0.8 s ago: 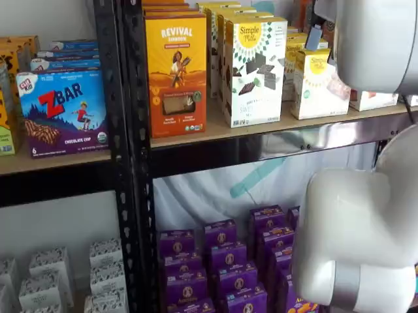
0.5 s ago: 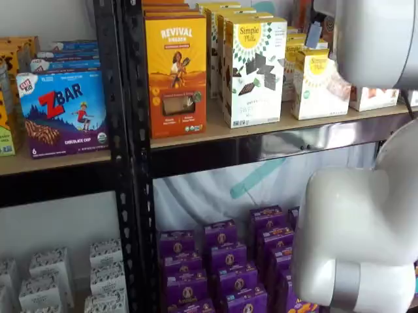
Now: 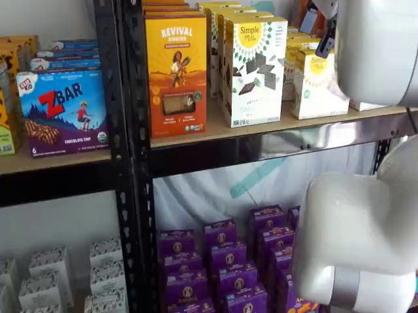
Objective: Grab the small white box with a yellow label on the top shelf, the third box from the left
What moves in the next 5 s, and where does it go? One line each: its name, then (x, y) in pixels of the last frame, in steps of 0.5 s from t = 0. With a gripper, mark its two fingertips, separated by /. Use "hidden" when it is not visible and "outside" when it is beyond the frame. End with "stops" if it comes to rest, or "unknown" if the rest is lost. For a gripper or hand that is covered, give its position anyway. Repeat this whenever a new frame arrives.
small white box with yellow label: (321, 84) (321, 84) (321, 84) (321, 84) (321, 84) (321, 84) (322, 84) (323, 84) (324, 84) (325, 83) (330, 82)
robot gripper: (304, 33)/(321, 57) (305, 40)/(322, 65) (306, 47)/(323, 71) (308, 51)/(325, 75) (309, 53)/(326, 78) (309, 54)/(326, 79) (310, 55)/(325, 80) (312, 57)/(322, 81) (313, 60)/(319, 81) (314, 59)/(319, 80) (319, 58)/(324, 78)

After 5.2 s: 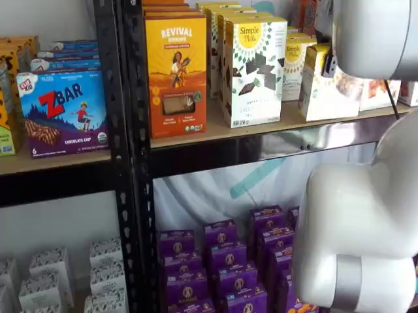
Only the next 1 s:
small white box with yellow label: (332, 82) (338, 89) (338, 94)
robot gripper: (322, 57)/(327, 77) (327, 62)/(333, 83) (328, 66)/(334, 89)

